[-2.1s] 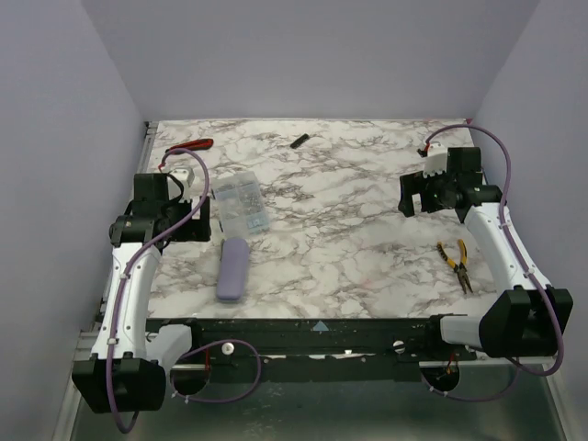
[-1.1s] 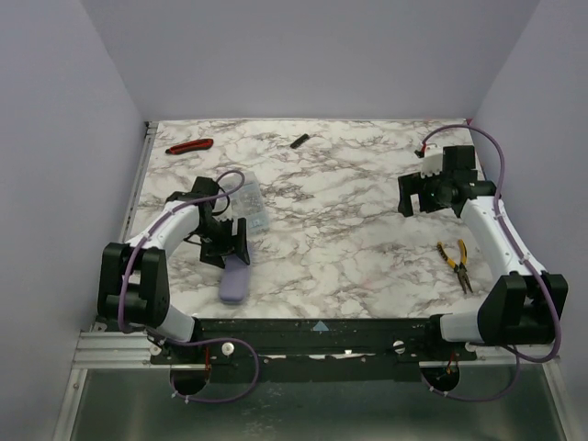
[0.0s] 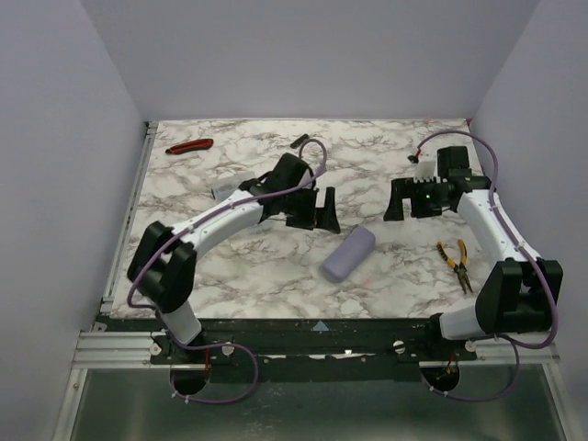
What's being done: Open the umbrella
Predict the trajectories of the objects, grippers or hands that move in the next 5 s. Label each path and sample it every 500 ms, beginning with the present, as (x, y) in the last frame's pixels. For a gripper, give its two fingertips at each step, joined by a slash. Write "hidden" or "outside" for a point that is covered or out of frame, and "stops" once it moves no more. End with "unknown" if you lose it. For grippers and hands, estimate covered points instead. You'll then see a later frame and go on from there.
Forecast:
lavender zippered case: (349, 254) (349, 254) (349, 254) (346, 255) (346, 255) (346, 255) (343, 254) (336, 258) (336, 267) (338, 272) (338, 273)
robot's left gripper: (314, 228)/(340, 230) (302, 247)/(309, 252) (325, 266)/(332, 272) (290, 222)/(312, 240) (253, 206)/(280, 223) (240, 219)/(269, 227) (262, 230)/(277, 235) (292, 242)/(300, 246) (286, 248)/(299, 265) (286, 253)/(299, 274) (297, 268)/(305, 286)
robot's right gripper: (385, 218)/(411, 215) (367, 240)/(383, 248) (347, 227)/(361, 239) (356, 215)/(375, 210) (351, 251)/(372, 235) (341, 267)/(363, 250) (351, 268)/(360, 254) (352, 269)/(354, 254) (359, 277)/(349, 256) (357, 271)/(345, 240) (361, 284)/(353, 262)

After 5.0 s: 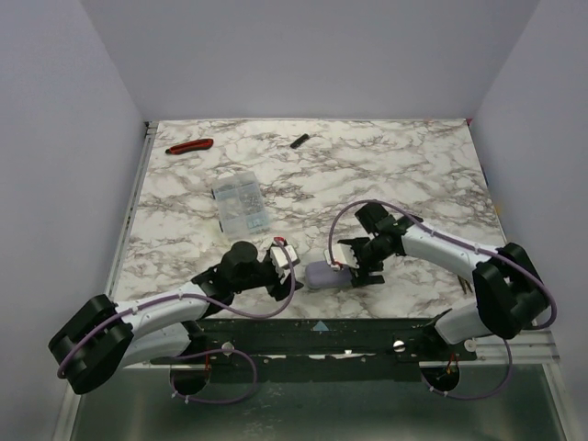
lavender zippered case: (337, 273) (352, 270) (358, 267) (358, 268) (358, 270) (355, 268) (352, 259) (357, 250) (358, 249) (356, 249) (352, 252)
robot's left gripper: (296, 266)/(304, 284) (309, 276)/(314, 292) (323, 270)/(327, 283) (327, 274)/(330, 284) (328, 276)/(329, 277) (326, 274)/(326, 275) (324, 274)/(324, 275) (343, 280)/(343, 280) (348, 280)/(348, 281) (343, 276)/(343, 276) (334, 258)/(334, 259)
robot's right gripper: (361, 285)/(352, 260) (380, 270)/(372, 252) (379, 272)/(370, 254) (379, 272)/(369, 255) (380, 273)/(370, 255) (379, 271)/(366, 256) (373, 238)/(362, 207) (373, 210)/(391, 202) (351, 240)/(369, 241) (358, 246)/(361, 246) (353, 250)/(356, 250)

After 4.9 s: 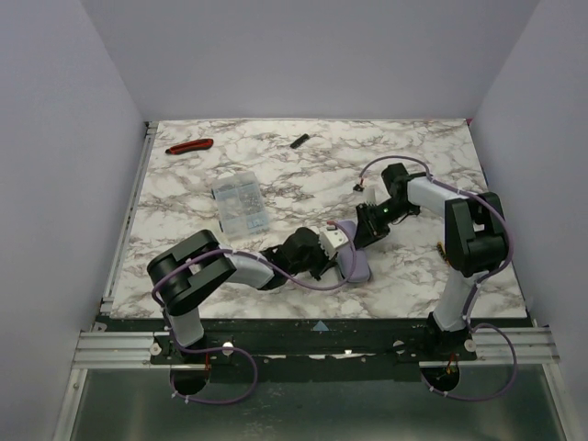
lavender zippered case: (352, 252) (350, 257) (351, 247) (349, 240) (346, 237) (343, 235) (341, 240) (341, 240) (337, 230) (340, 227) (340, 226)
robot's left gripper: (335, 261)/(336, 262) (327, 246)/(327, 247) (322, 243)/(322, 243) (326, 256)/(326, 257) (326, 256)/(326, 256) (325, 256)/(326, 256) (314, 256)/(315, 256) (313, 246)/(313, 246) (314, 253)/(314, 254) (331, 260)/(332, 260) (336, 259)/(336, 259)
robot's right gripper: (354, 249)/(357, 249) (352, 255)/(354, 254) (351, 254)/(354, 252) (358, 233)/(367, 214) (358, 237)/(359, 208) (354, 243)/(352, 222) (355, 244)/(352, 230) (359, 245)/(353, 233) (356, 225)/(354, 199) (360, 223)/(374, 217) (346, 227)/(360, 229)

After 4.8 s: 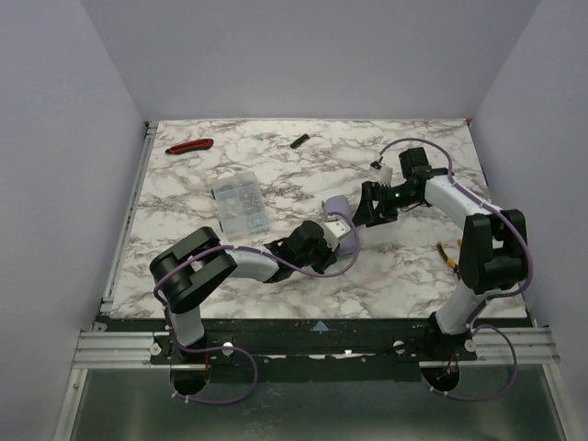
lavender zippered case: (341, 226) (339, 225) (340, 228) (341, 232) (344, 236) (344, 238) (344, 238) (344, 238) (342, 239) (338, 241) (335, 242)
robot's left gripper: (336, 259)/(336, 259) (338, 258)/(338, 258) (334, 259)/(334, 259) (327, 249)/(327, 250) (323, 235)/(323, 236) (312, 219)/(326, 229) (302, 214)/(313, 222) (309, 229)/(315, 234) (315, 238)/(321, 241) (315, 225)/(328, 233) (315, 214)/(329, 222)
robot's right gripper: (350, 225)/(365, 226) (345, 231)/(354, 233) (350, 235)/(350, 235) (353, 240)/(353, 240) (356, 244)/(356, 244) (358, 244)/(364, 241) (354, 235)/(357, 235) (361, 229)/(363, 229) (353, 238)/(356, 238) (342, 236)/(353, 236) (336, 240)/(348, 238)

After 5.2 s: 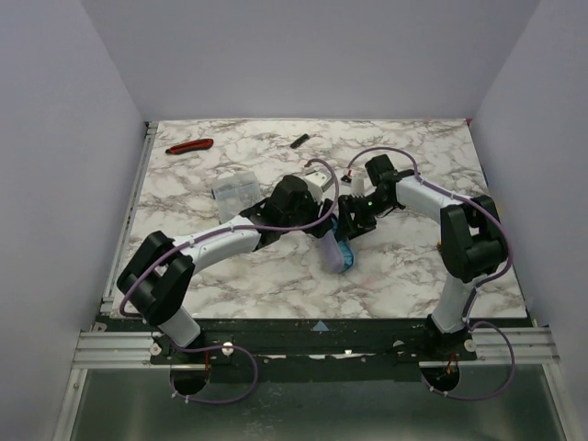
lavender zippered case: (334, 243) (334, 245) (333, 246) (333, 246) (334, 237) (344, 206) (369, 154) (369, 148) stops
blue folding umbrella: (341, 243) (340, 244) (342, 241) (344, 241) (345, 233) (355, 204) (378, 148) (378, 110) (372, 103) (355, 181) (344, 210)
robot's left gripper: (319, 215)/(333, 225) (311, 226)/(326, 235) (295, 240)/(309, 249) (296, 241)/(309, 249) (296, 240)/(308, 247) (305, 187)/(327, 201) (255, 145)/(281, 161) (227, 156)/(256, 171) (225, 169)/(253, 195) (243, 178)/(261, 216) (282, 195)/(281, 226)
robot's right gripper: (334, 240)/(347, 239) (335, 240)/(347, 239) (350, 230)/(362, 228) (341, 233)/(352, 229) (344, 242)/(346, 241) (358, 207)/(360, 206) (379, 151)/(382, 151) (377, 114)/(380, 113) (373, 108)/(375, 107) (359, 190)/(360, 186) (351, 216)/(351, 212)

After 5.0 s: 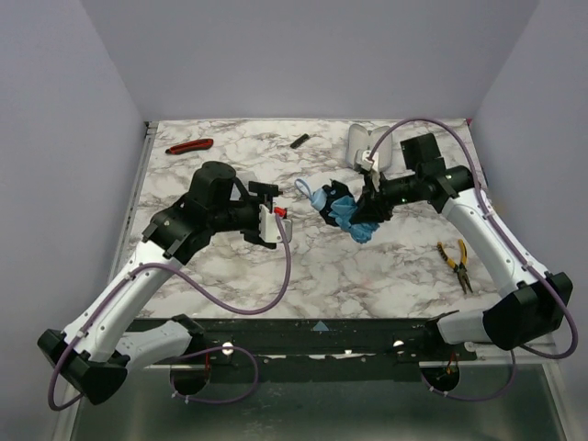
blue folding umbrella: (344, 212) (328, 233) (330, 242) (326, 243) (323, 243) (323, 241) (314, 197) (320, 143) (337, 138) (340, 134) (343, 135)
robot's left gripper: (283, 194)/(282, 225) (296, 203)/(291, 223) (282, 216)/(282, 217) (260, 188)/(258, 219) (300, 222)/(291, 246) (294, 233)/(293, 234) (288, 211)/(288, 213) (312, 165)/(312, 166) (330, 166)/(330, 167) (327, 163)/(329, 166) (311, 173)/(315, 185)
robot's right gripper: (350, 218)/(351, 213) (335, 238)/(335, 234) (338, 248)/(338, 244) (338, 251)/(338, 247) (334, 250)/(334, 246) (336, 250)/(336, 245) (376, 155)/(394, 144) (372, 147)/(382, 140) (338, 144)/(343, 133) (327, 130)/(329, 127) (327, 132)/(330, 128)

